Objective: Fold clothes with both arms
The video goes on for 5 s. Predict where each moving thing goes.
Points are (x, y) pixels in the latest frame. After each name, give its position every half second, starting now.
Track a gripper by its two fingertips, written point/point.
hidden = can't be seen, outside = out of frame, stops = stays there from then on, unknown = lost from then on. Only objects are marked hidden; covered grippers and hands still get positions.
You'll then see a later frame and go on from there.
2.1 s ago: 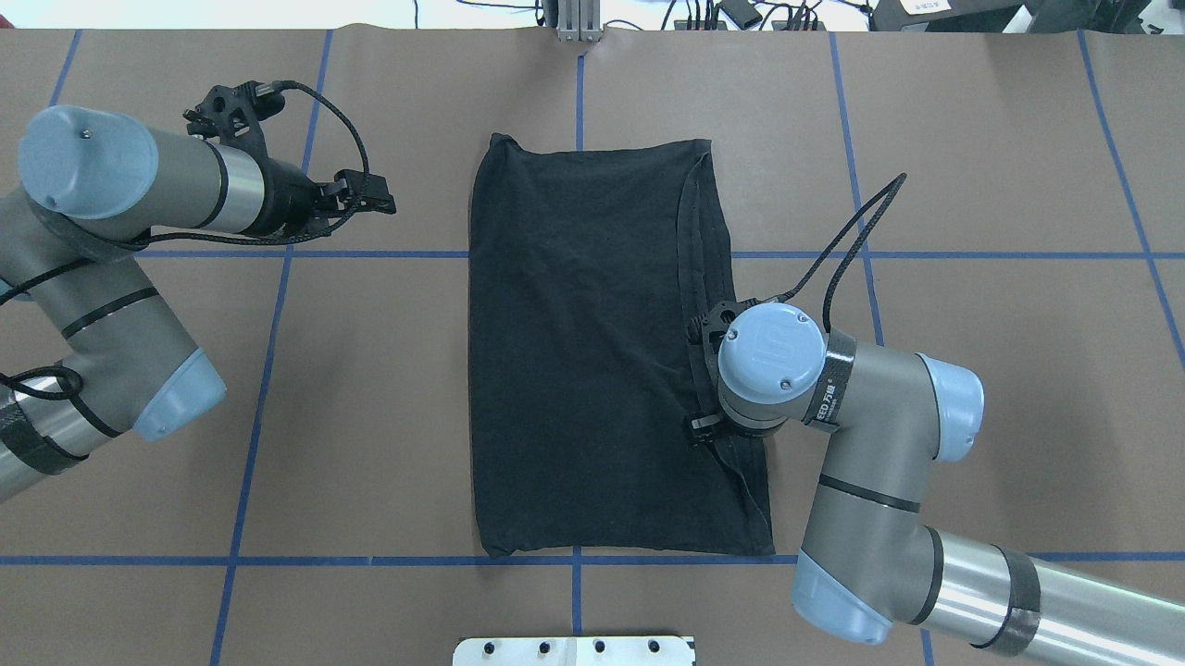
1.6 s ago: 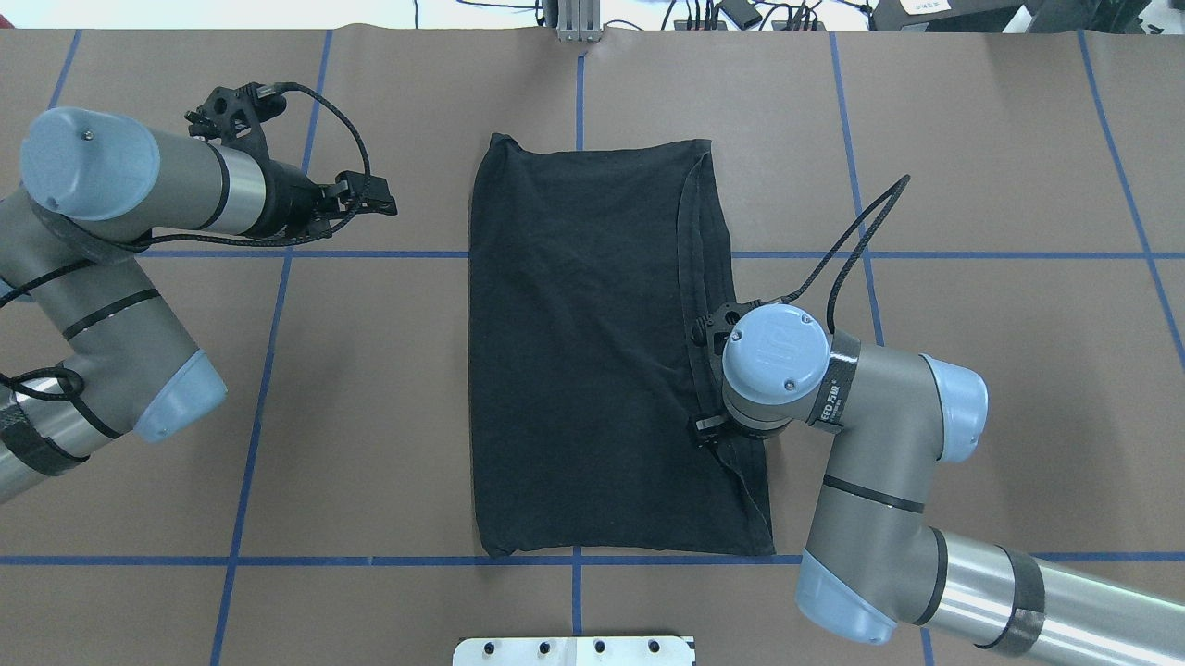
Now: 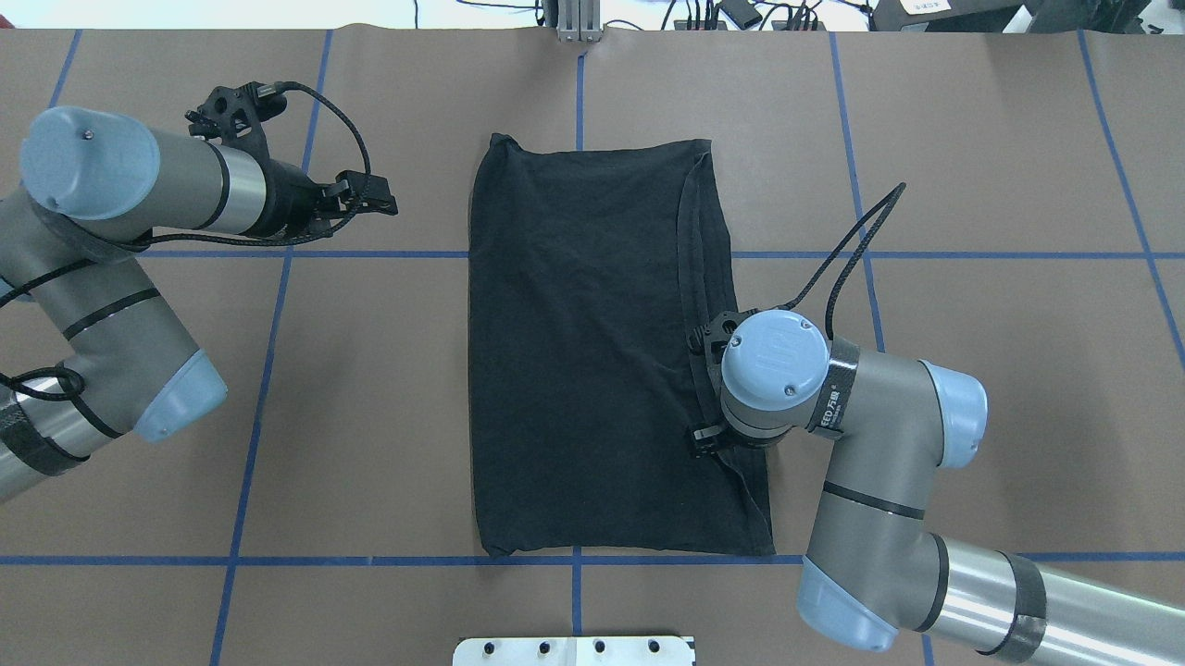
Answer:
robot's right gripper: (715, 448)/(781, 426) (721, 443)/(787, 422) (745, 430)/(811, 409) (751, 416)/(819, 397) (733, 437)/(800, 415) (725, 452)/(791, 428) (731, 452)/(797, 428) (737, 450)/(802, 426) (736, 451)/(801, 427) (734, 451)/(799, 427) (739, 441)/(804, 418)

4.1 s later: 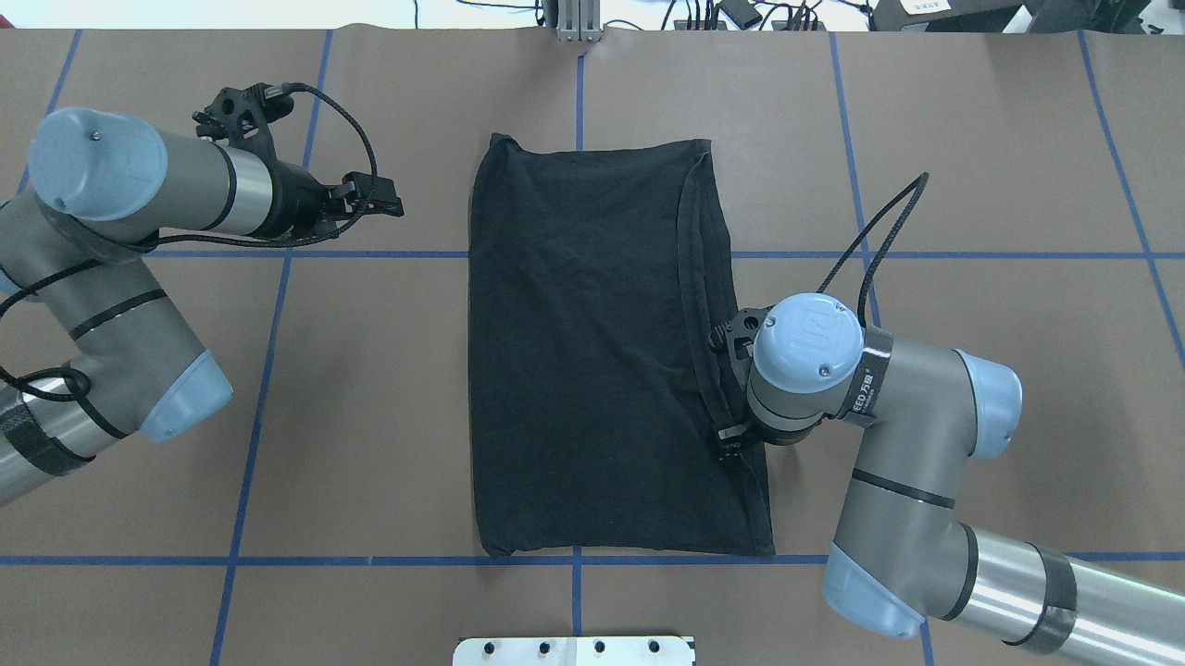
robot's right gripper: (735, 451)/(800, 427) (734, 450)/(799, 426) (741, 438)/(806, 414) (760, 424)/(825, 400) (760, 402)/(827, 380) (719, 373)/(787, 352) (686, 369)/(751, 348) (695, 375)/(760, 353) (706, 370)/(770, 350) (741, 359)/(804, 338) (775, 350)/(838, 327)

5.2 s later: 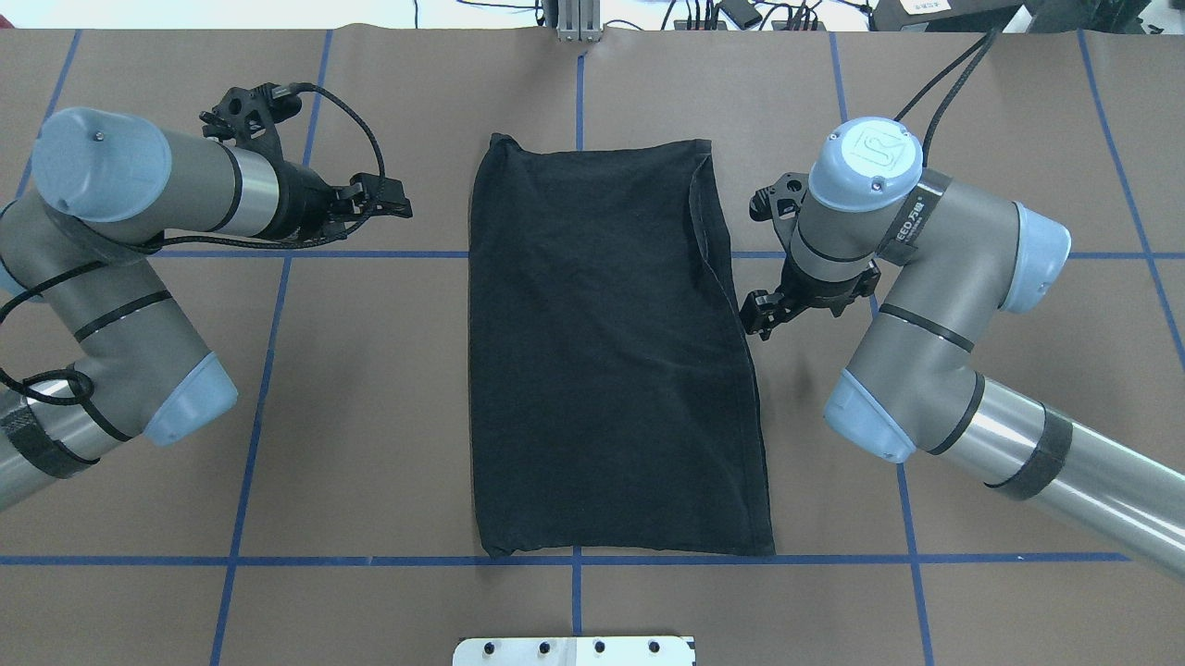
robot's left gripper: (347, 229)/(407, 210) (349, 226)/(410, 207) (354, 217)/(415, 197) (357, 212)/(418, 193) (362, 209)/(423, 190) (363, 208)/(424, 188) (361, 209)/(423, 190) (361, 208)/(423, 189) (361, 208)/(423, 188) (362, 219)/(423, 197) (413, 333)/(472, 305)
robot's right gripper: (766, 336)/(831, 314) (711, 310)/(775, 288) (694, 302)/(756, 281) (719, 287)/(778, 266) (737, 278)/(795, 255) (736, 259)/(796, 238) (718, 242)/(776, 220) (714, 237)/(770, 214) (724, 233)/(780, 211) (713, 220)/(771, 203) (718, 246)/(781, 241)

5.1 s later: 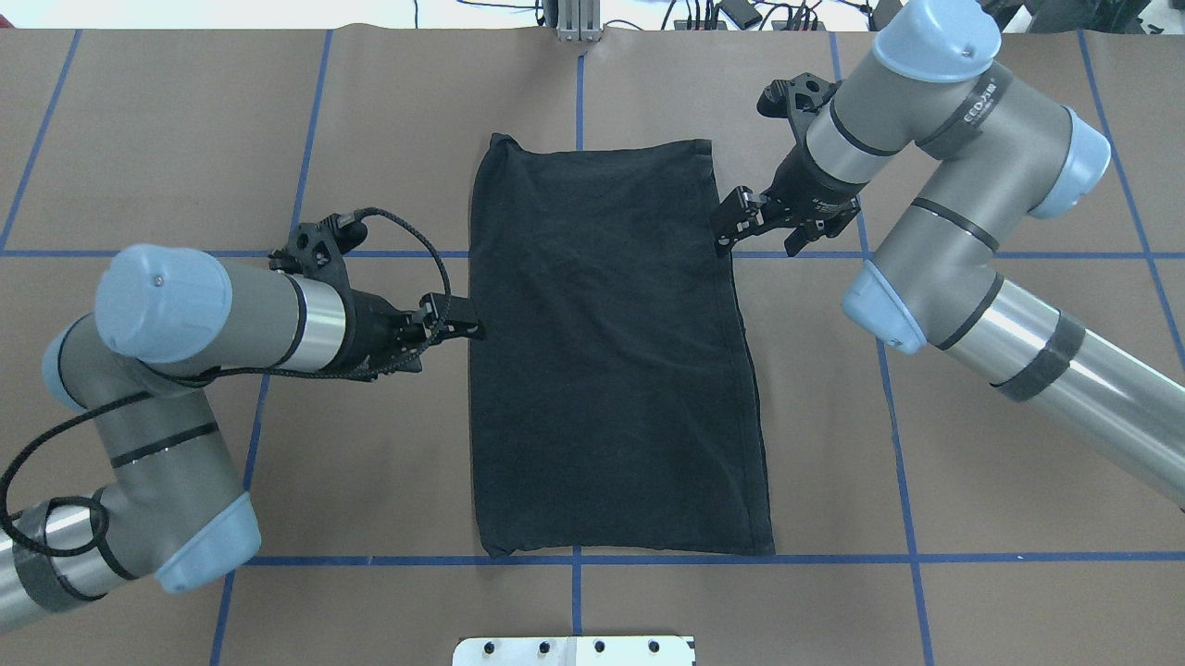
robot's left gripper: (421, 362)/(481, 333) (457, 500)/(516, 467) (455, 538)/(515, 507) (466, 556)/(524, 527) (488, 551)/(531, 530) (485, 543)/(529, 521) (480, 538)/(524, 516) (480, 544)/(523, 523) (502, 538)/(511, 533) (508, 529)/(509, 528) (512, 528)/(514, 527)
robot's right gripper: (721, 253)/(784, 251) (727, 275)/(793, 279) (725, 280)/(790, 285) (723, 281)/(789, 286) (723, 281)/(789, 286) (723, 281)/(789, 286) (721, 284)/(787, 289) (720, 286)/(786, 291) (721, 287)/(787, 291) (714, 305)/(782, 314) (688, 397)/(758, 410)

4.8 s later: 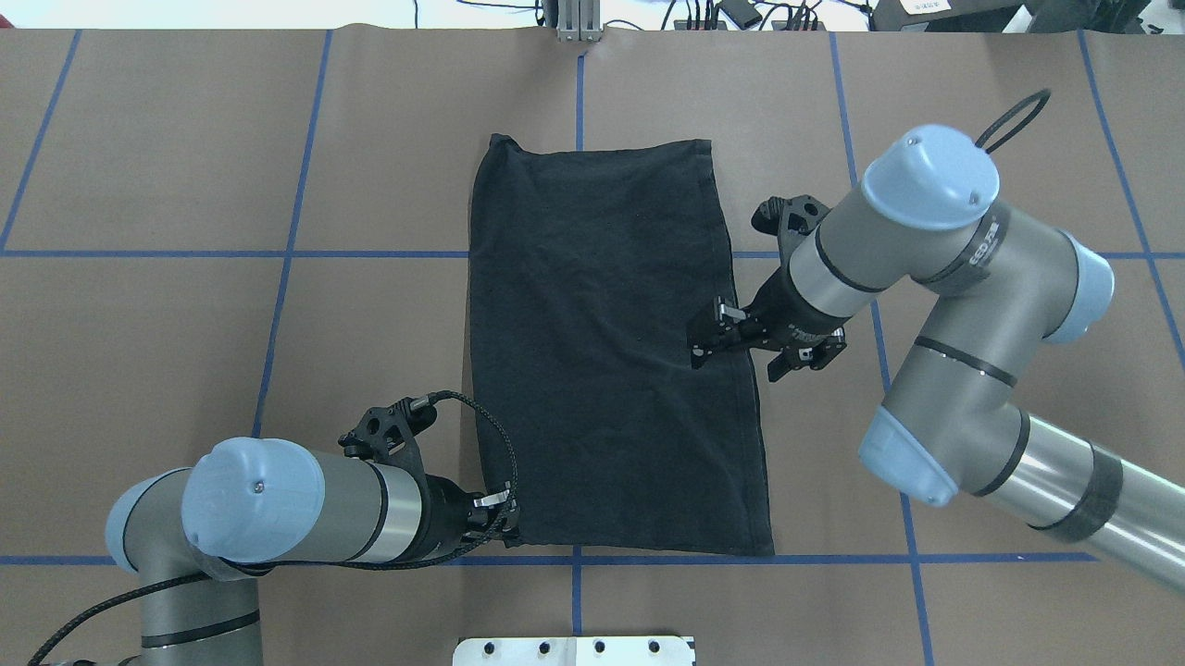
robot's right gripper: (697, 361)/(767, 373) (690, 440)/(761, 453) (698, 485)/(769, 500) (699, 503)/(772, 517) (698, 505)/(771, 519) (701, 508)/(773, 521) (700, 513)/(771, 525) (705, 514)/(769, 525) (714, 516)/(778, 527) stops

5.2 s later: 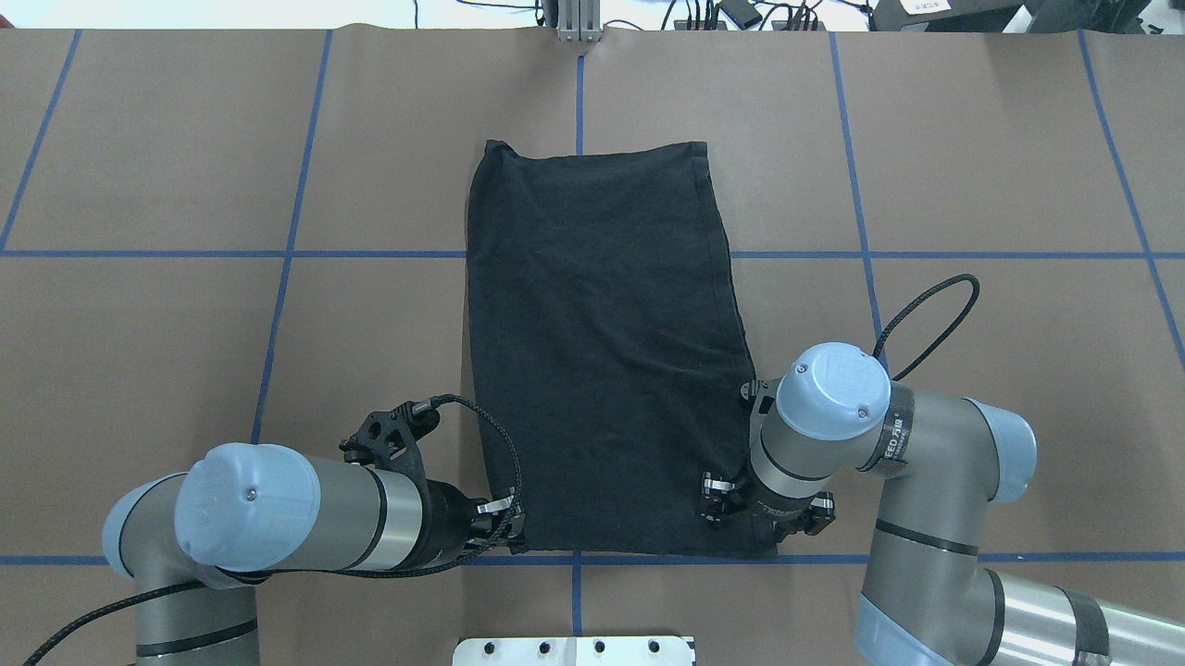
black folded garment: (607, 357) (607, 357) (607, 357) (606, 360) (605, 361) (603, 366) (605, 390) (608, 406) (605, 384) (605, 346) (605, 326)
robot's left gripper: (517, 534)/(518, 533) (517, 534)/(519, 534) (517, 534)/(519, 534) (518, 535)/(519, 534) (518, 533)/(520, 533) (514, 533)/(515, 532) (495, 555)/(496, 555) (496, 601)/(497, 600) (479, 522)/(481, 521) (475, 373)/(477, 372) (483, 265)/(484, 264)
robot's right gripper: (717, 524)/(775, 534) (718, 526)/(776, 536) (721, 530)/(769, 538) (736, 534)/(748, 536) (734, 524)/(737, 525) (724, 520)/(727, 521) (742, 562)/(745, 562) (761, 579)/(765, 580) (767, 471)/(770, 472) (735, 371)/(739, 372) (716, 304)/(719, 305)

